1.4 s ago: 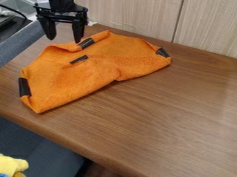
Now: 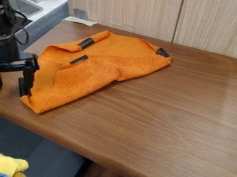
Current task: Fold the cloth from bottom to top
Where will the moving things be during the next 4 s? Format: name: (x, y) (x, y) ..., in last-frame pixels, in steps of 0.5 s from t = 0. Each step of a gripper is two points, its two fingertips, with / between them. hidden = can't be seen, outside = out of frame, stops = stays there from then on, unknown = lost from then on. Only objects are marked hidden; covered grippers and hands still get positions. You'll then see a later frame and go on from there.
orange cloth: (89, 67) (89, 67) (92, 66) (99, 63) (104, 60) (109, 58) (111, 58) (111, 60) (110, 61)
black robot gripper: (0, 89)/(29, 89) (16, 92)/(29, 92) (31, 85)/(35, 85) (48, 63)/(52, 62) (76, 49)/(80, 48) (103, 56)/(107, 55) (108, 63)/(117, 61) (99, 58)/(119, 54) (93, 55)/(120, 50)

